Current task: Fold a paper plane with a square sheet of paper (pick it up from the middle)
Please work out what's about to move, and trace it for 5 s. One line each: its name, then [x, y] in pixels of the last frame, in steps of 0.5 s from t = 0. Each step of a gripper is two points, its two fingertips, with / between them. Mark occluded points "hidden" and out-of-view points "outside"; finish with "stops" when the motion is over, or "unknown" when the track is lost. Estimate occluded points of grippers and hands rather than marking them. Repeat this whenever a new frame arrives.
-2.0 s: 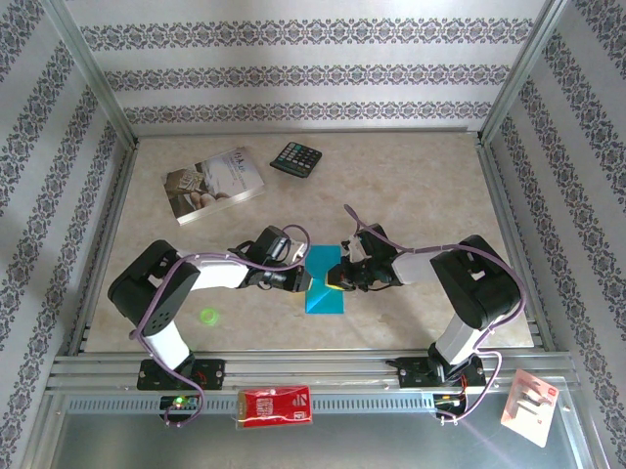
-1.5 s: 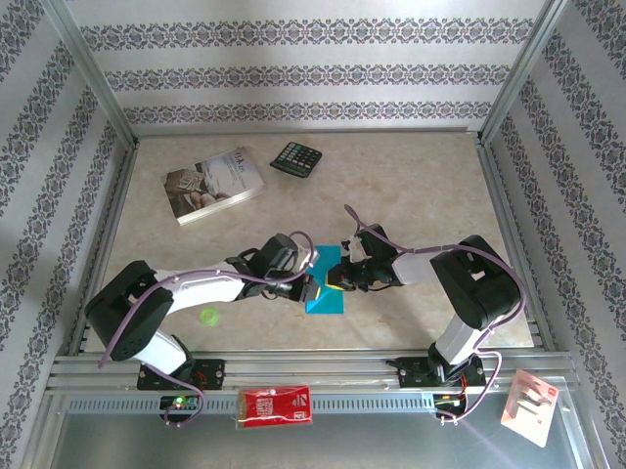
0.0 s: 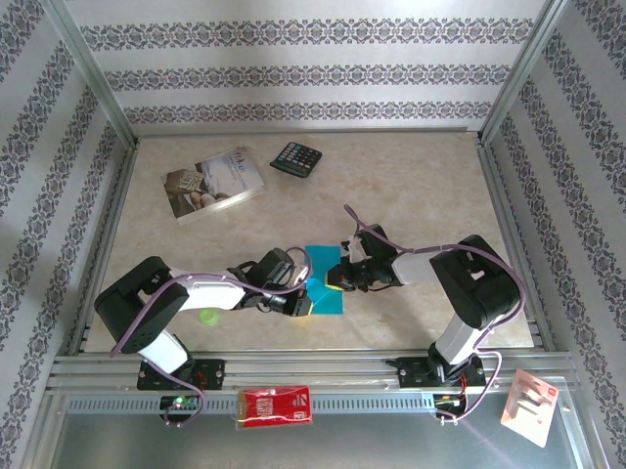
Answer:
robot's right gripper: [327, 284]/[327, 284] [327, 284]/[327, 284] [327, 284]/[327, 284] [326, 281]/[327, 281] [318, 292]/[319, 292] [314, 300]/[314, 300] [314, 299]/[315, 299] [324, 286]/[324, 286] [320, 293]/[320, 293] stops

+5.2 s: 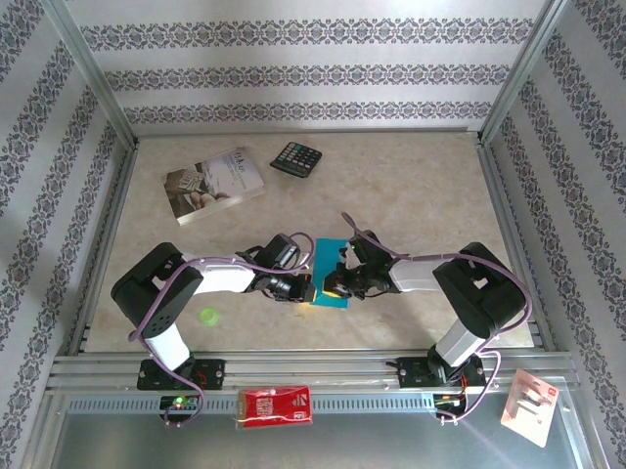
blue sheet of paper: [332, 273] [332, 273] [329, 275] [326, 278] [324, 280] [314, 282] stops
robot's left gripper: [313, 300]/[313, 300] [312, 301]/[312, 301] [312, 300]/[312, 300] [305, 309]/[308, 309] [316, 282]/[316, 282] [304, 285]/[304, 285] stops
robot's right gripper: [324, 290]/[324, 290] [333, 283]/[333, 283] [346, 274]/[346, 274] [350, 262]/[353, 264] [338, 283]/[351, 285] [330, 296]/[339, 298] [318, 308]/[326, 309] [304, 307]/[307, 308] [296, 307]/[297, 308] [303, 302]/[306, 303] [326, 307]/[333, 309]

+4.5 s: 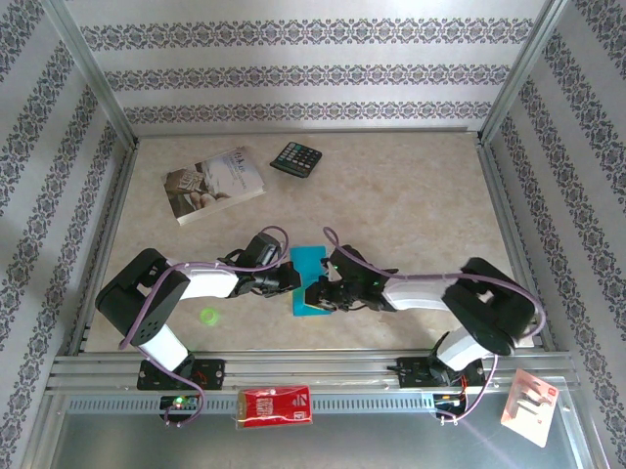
robot's right gripper: [304, 302]/[307, 303] [326, 307]/[333, 310] [326, 309]/[333, 311] [327, 310]/[332, 312] [326, 309]/[331, 311] [315, 304]/[320, 306] [322, 308]/[328, 310] [313, 302]/[322, 304] [310, 291]/[321, 293] [312, 290]/[325, 292] [317, 296]/[328, 299]

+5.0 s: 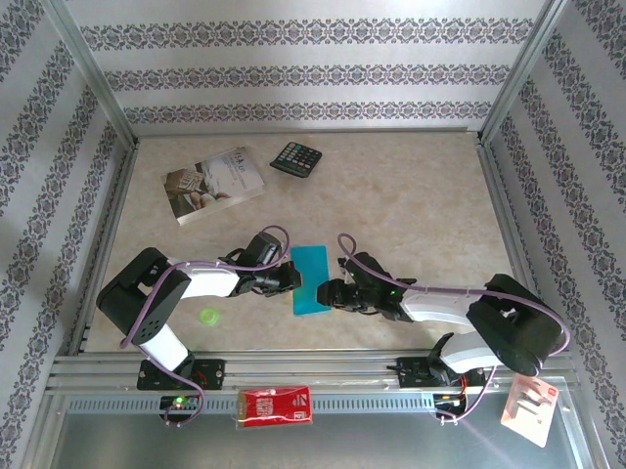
robot's left gripper: [300, 285]/[300, 285] [300, 285]/[300, 285] [300, 285]/[300, 285] [298, 284]/[306, 281] [269, 250]/[282, 242] [268, 257]/[277, 250] [305, 252]/[309, 249] [312, 264]/[315, 263] stops
robot's right gripper: [317, 296]/[328, 299] [323, 298]/[329, 300] [324, 301]/[327, 302] [332, 297]/[333, 297] [355, 257]/[355, 257] [321, 303]/[321, 303] [313, 304]/[313, 304] [311, 305]/[313, 304] [311, 306]/[316, 303] [316, 300]/[317, 300] [319, 292]/[319, 292]

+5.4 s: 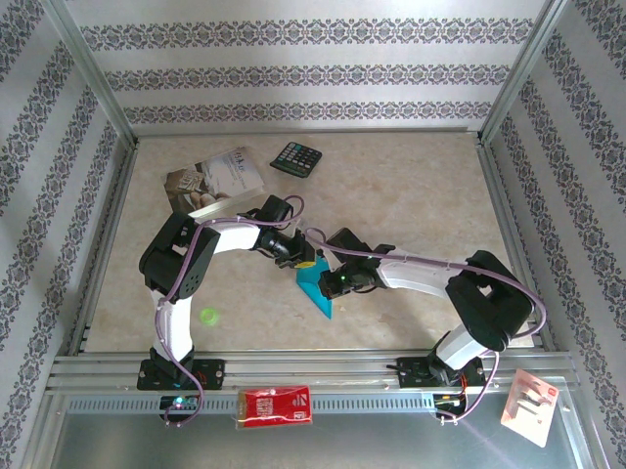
robot's left gripper: [312, 264]/[315, 263] [312, 265]/[315, 263] [312, 265]/[315, 263] [312, 265]/[315, 263] [312, 265]/[315, 263] [312, 265]/[315, 263] [310, 258]/[317, 255] [291, 254]/[292, 253] [317, 275]/[317, 275] [317, 275]/[317, 275] [313, 254]/[313, 254]

